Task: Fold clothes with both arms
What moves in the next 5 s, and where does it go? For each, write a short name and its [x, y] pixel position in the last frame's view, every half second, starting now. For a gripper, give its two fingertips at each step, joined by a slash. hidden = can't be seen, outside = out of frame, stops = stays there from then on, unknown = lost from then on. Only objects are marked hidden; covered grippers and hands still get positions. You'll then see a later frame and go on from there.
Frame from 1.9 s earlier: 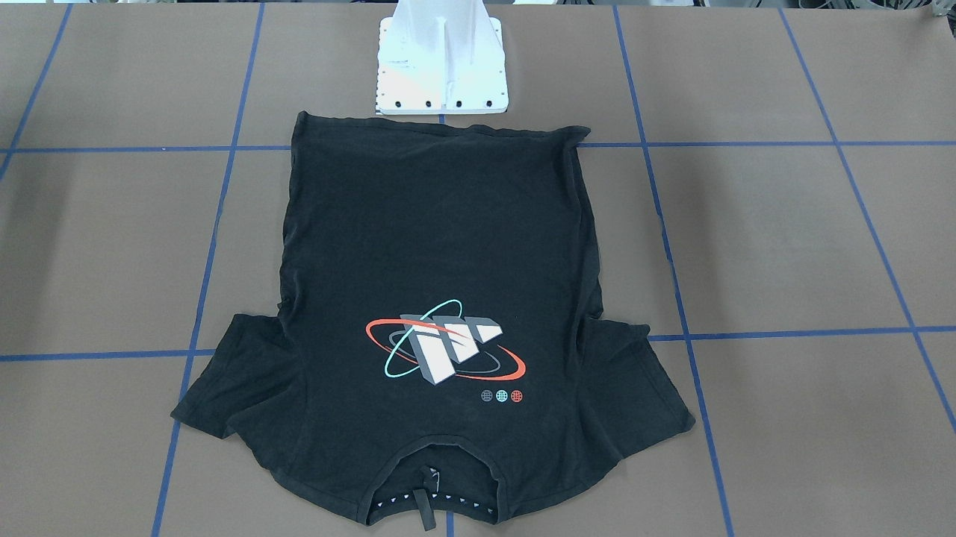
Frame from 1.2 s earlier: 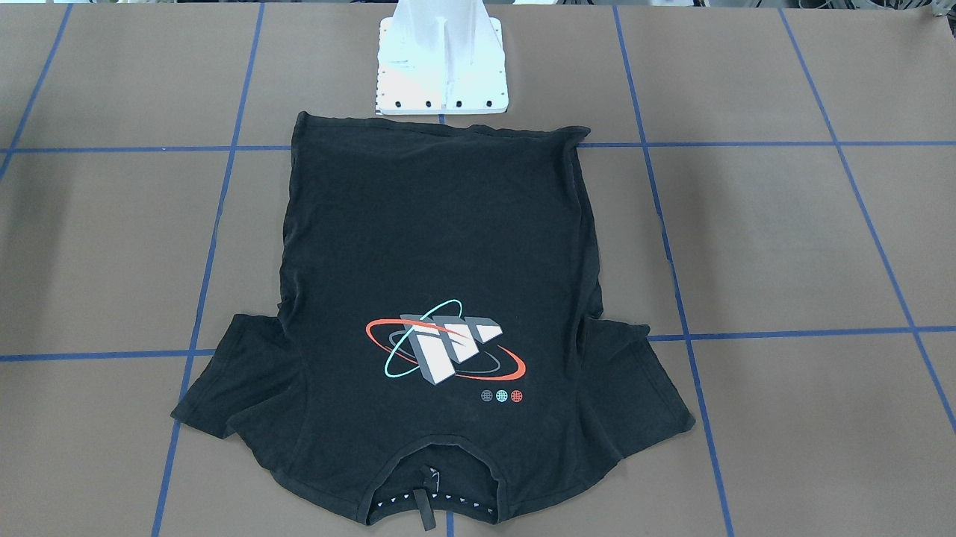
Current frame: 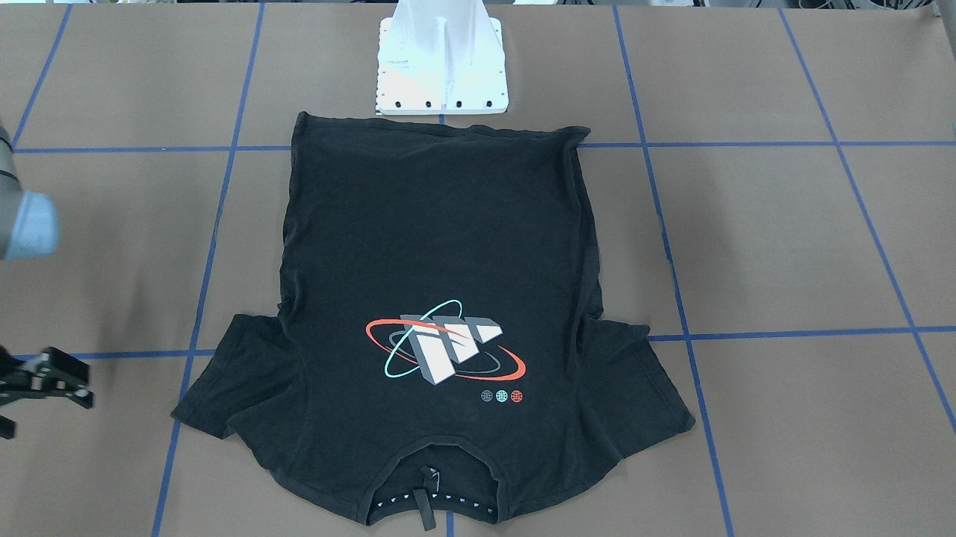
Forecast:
robot's left gripper: outside outside outside outside outside outside outside outside outside [898, 382]/[841, 372] [736, 417]/[686, 411]
robot's right gripper: [95, 408]/[24, 437] [174, 419]/[114, 444] [203, 412]/[151, 433] [211, 407]/[167, 424] [198, 413]/[189, 417] [212, 417]/[211, 417] [299, 389]/[298, 390] [407, 391]/[405, 391] [423, 400]/[388, 409] [371, 406]/[307, 420] [300, 393]/[239, 405]

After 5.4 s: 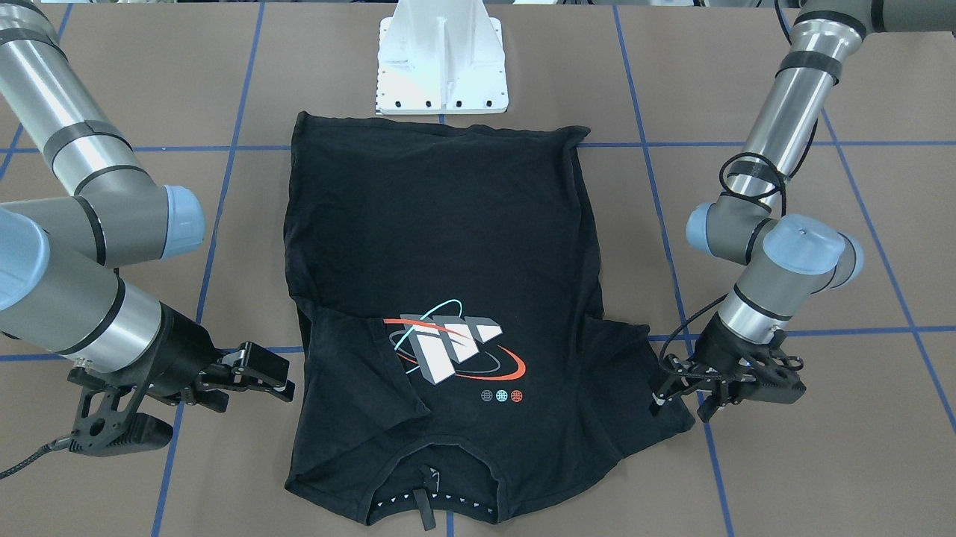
robot's left gripper: [698, 421]/[654, 416] [702, 425]/[660, 423] [701, 426]/[661, 425] [695, 427]/[662, 426] [687, 427]/[663, 426] [677, 431]/[676, 431] [679, 417]/[678, 417] [610, 357]/[610, 358] [510, 367]/[510, 368] [473, 405]/[472, 406] [476, 396]/[451, 405]

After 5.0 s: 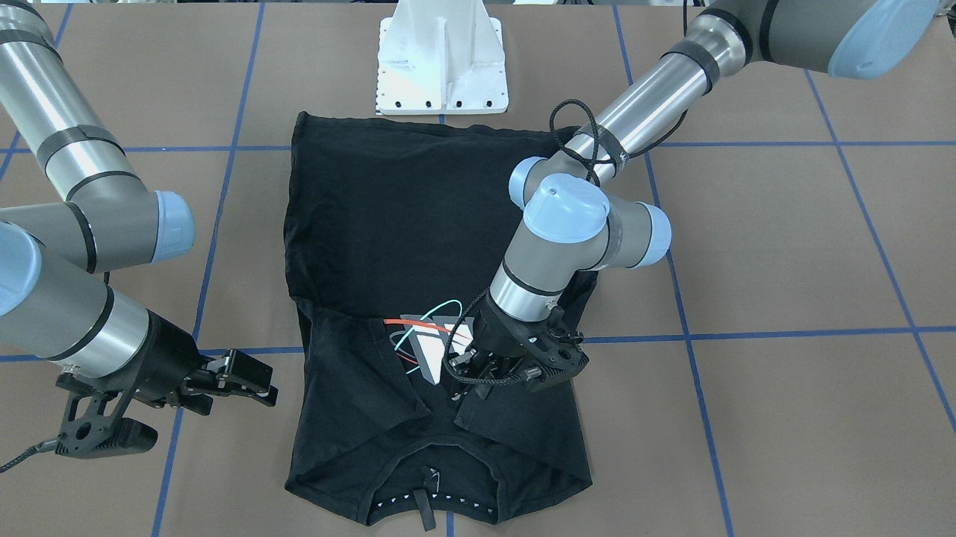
robot's left gripper: [475, 399]/[454, 406] [536, 334]/[491, 342] [616, 241]/[577, 239] [637, 216]/[600, 213] [639, 203]/[602, 198] [637, 200]/[600, 194] stops
robot's right gripper: [277, 399]/[217, 409] [266, 362]/[211, 371] [268, 283]/[223, 283] [329, 179]/[287, 184] [330, 127]/[289, 130] [319, 123]/[278, 124] [323, 113]/[285, 115] [320, 114]/[289, 114] stops

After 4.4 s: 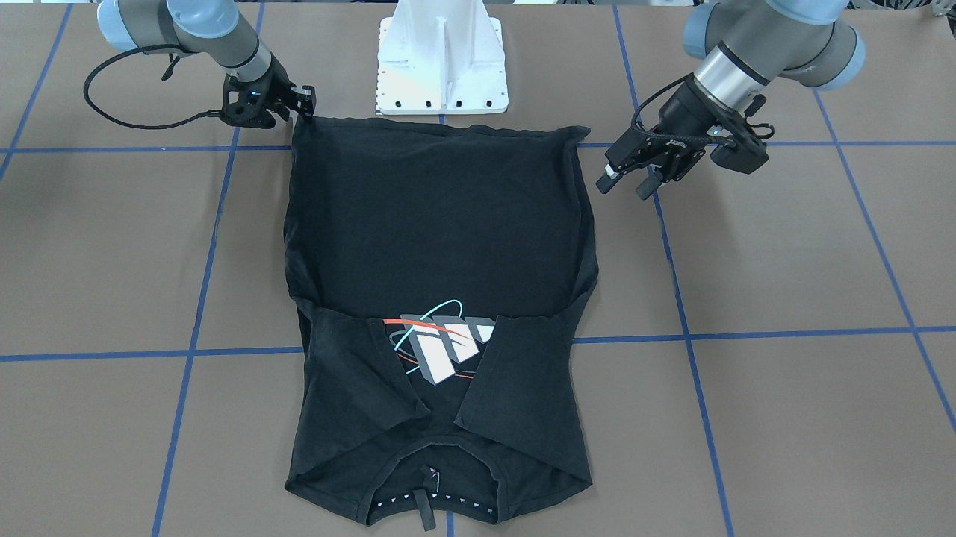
robot's left gripper: [637, 198]/[600, 191] [637, 197]/[599, 190] [637, 197]/[600, 190] [635, 195]/[598, 188] [616, 183]/[578, 176] [607, 167]/[569, 163] [592, 151]/[555, 147] [588, 146]/[550, 142] [587, 143]/[550, 140] [585, 142]/[549, 139] [578, 142]/[551, 140]
robot's right gripper: [312, 119]/[291, 118] [314, 117]/[294, 116] [318, 117]/[299, 116] [308, 120]/[307, 120] [311, 109]/[310, 109] [325, 98]/[324, 98] stops

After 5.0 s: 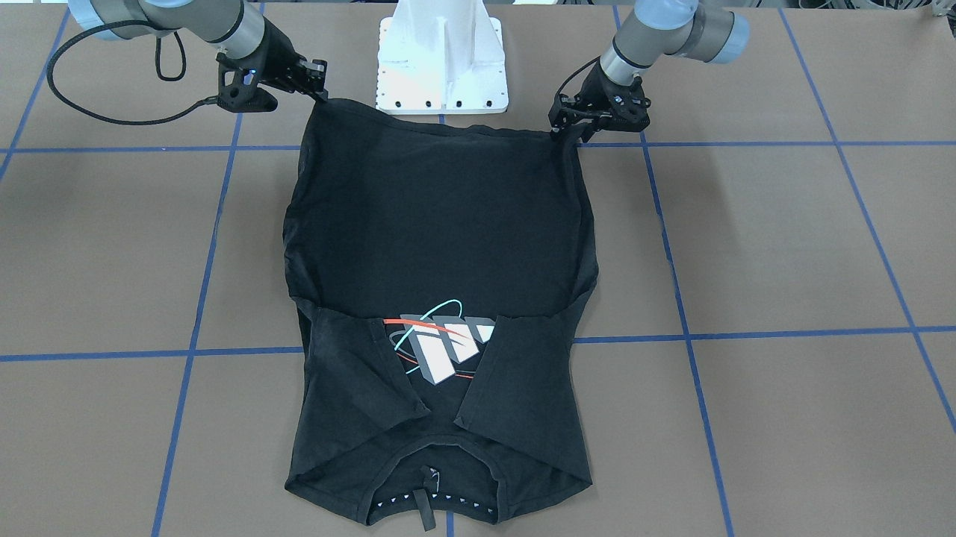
black printed T-shirt: [439, 313] [439, 313] [439, 313] [439, 313] [439, 313] [439, 313] [439, 311] [440, 301] [441, 291] [438, 284] [435, 278]
robot's left gripper: [579, 142]/[551, 140] [576, 139]/[551, 137] [576, 139]/[554, 138] [575, 135]/[557, 135] [577, 133]/[560, 133] [579, 132]/[563, 132] [577, 131]/[566, 131] [568, 108]/[567, 108] [576, 80]/[576, 80] [580, 77]/[579, 77] [584, 78]/[583, 78]
robot's right gripper: [326, 96]/[325, 97] [325, 97]/[323, 97] [323, 98]/[322, 98] [323, 99]/[321, 99] [322, 99]/[321, 99] [322, 100]/[321, 100] [322, 100]/[321, 100] [315, 97]/[314, 97] [288, 93]/[287, 93] [265, 87]/[263, 87] [247, 90]/[246, 90]

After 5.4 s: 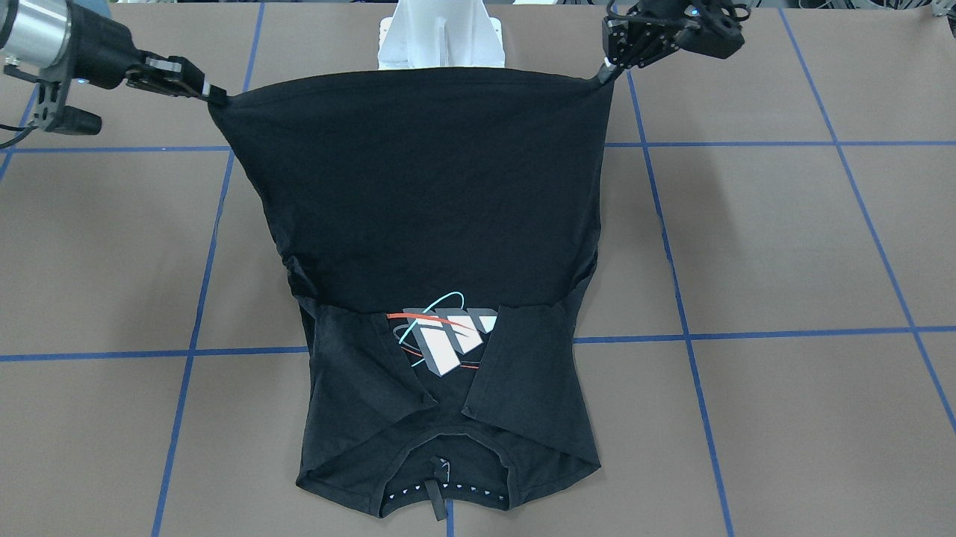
black printed T-shirt: [433, 273] [431, 275] [429, 278] [432, 301] [435, 329] [438, 358] [444, 377] [452, 385] [451, 388] stops
robot's left gripper: [620, 91]/[619, 90] [664, 100]/[663, 100] [640, 88]/[639, 88] [633, 118]/[632, 118] [628, 177]/[627, 177] [640, 275]/[640, 275] [653, 363]/[652, 363] [665, 407]/[664, 407] [679, 418]/[679, 418] [683, 421]/[682, 421] [664, 422]/[663, 422]
robot's right gripper: [205, 107]/[204, 107] [146, 135]/[145, 135] [149, 139]/[148, 139] [169, 157]/[168, 157] [176, 206]/[175, 206] [186, 300]/[186, 299] [234, 367]/[232, 367] [254, 408]/[252, 407] [205, 440]/[204, 439] [194, 448]/[193, 447] [214, 449]/[213, 448]

